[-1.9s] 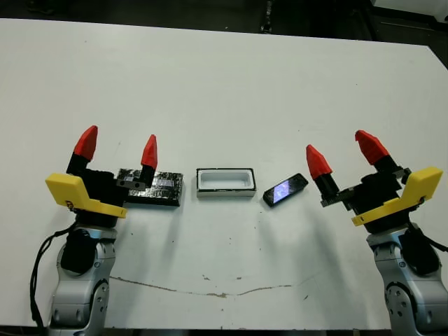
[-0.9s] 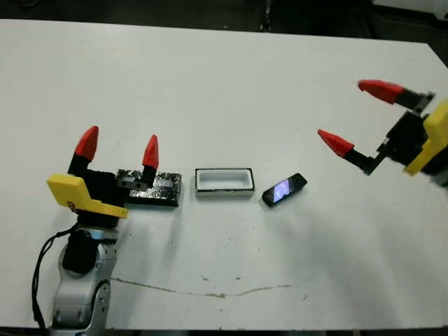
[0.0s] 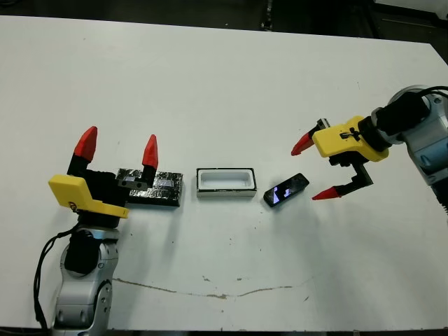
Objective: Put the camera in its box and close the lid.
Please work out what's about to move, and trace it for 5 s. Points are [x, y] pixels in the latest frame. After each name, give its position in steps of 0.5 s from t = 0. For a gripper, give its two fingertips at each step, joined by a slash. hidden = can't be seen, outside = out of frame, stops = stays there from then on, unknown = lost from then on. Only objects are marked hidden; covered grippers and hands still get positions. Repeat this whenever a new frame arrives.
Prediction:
small black camera: [286, 190] [286, 190] [286, 190] [286, 190] [287, 187] [295, 178] [298, 146] [264, 140] [245, 152] [232, 161] [231, 167]
right gripper: [312, 199]/[291, 154] [304, 201]/[287, 158] [297, 203]/[284, 163] [293, 203]/[285, 170] [294, 194]/[291, 175] [309, 186]/[305, 169] [309, 159]/[310, 141] [276, 154]/[277, 134] [259, 163]/[257, 144] [248, 168]/[244, 149] [247, 173]/[241, 154]

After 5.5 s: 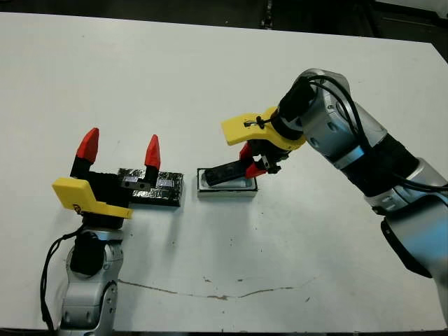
right gripper: [246, 177]/[239, 158] [247, 178]/[240, 159] [244, 178]/[237, 160] [241, 180]/[234, 162] [239, 183]/[232, 162] [234, 200]/[213, 169] [240, 171]/[221, 127] [263, 113]/[269, 62] [269, 119]/[285, 100] [253, 132]/[260, 122] [237, 145]/[239, 141]

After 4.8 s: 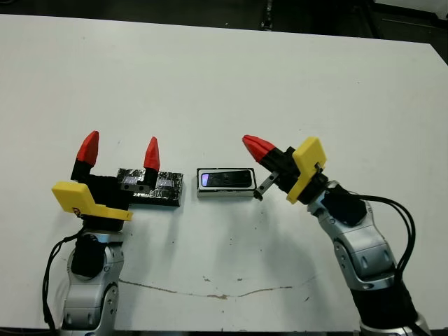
left gripper: [97, 131]/[155, 136] [97, 131]/[155, 137] [97, 131]/[155, 137] [95, 119]/[153, 132] [91, 103]/[151, 125] [88, 88]/[149, 118] [139, 105]/[144, 158] [156, 131]/[145, 184] [160, 152]/[146, 200] [157, 162]/[143, 208] [153, 168]/[143, 207]
right gripper: [243, 139]/[245, 136] [233, 154]/[235, 151] [232, 163]/[234, 160] [257, 160]/[260, 156] [287, 154]/[291, 151] [318, 148]/[323, 145] [318, 151]/[323, 148] stops

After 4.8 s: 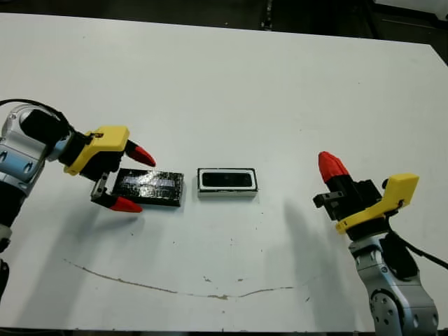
glossy black box lid: [148, 188] [148, 188] [156, 169] [167, 160] [183, 168] [201, 172] [211, 172] [219, 174] [229, 180] stops
left gripper: [155, 165]/[142, 210] [149, 171]/[143, 202] [152, 155]/[152, 184] [160, 148]/[164, 176] [175, 156]/[181, 182] [193, 160]/[198, 186] [203, 160]/[208, 186] [212, 162]/[217, 189] [224, 166]/[228, 194] stops

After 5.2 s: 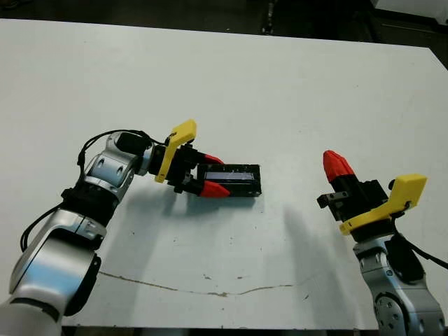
glossy black box lid: [229, 181] [224, 179] [220, 178] [217, 177] [215, 176] [224, 181] [229, 186] stops
left gripper: [225, 165]/[230, 194] [221, 164]/[225, 192] [217, 163]/[222, 190] [212, 161]/[219, 188] [210, 161]/[217, 186] [187, 159]/[192, 178] [190, 160]/[193, 169] [199, 152]/[205, 167] [175, 113]/[198, 140] [162, 82]/[193, 126] [180, 96]/[197, 154]

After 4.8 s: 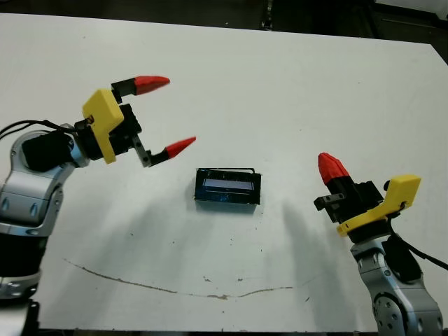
glossy black box lid: [228, 187] [228, 187] [228, 187] [228, 187] [228, 187] [228, 184] [228, 181] stops
left gripper: [170, 81]/[196, 138] [200, 126]/[199, 185] [216, 152]/[206, 207] [216, 152]/[207, 205] [216, 152]/[208, 203] [217, 157]/[210, 200] [218, 162]/[213, 197] [218, 174]/[215, 192] [218, 181]/[218, 184] [219, 181]/[219, 183] [218, 173]/[217, 194]

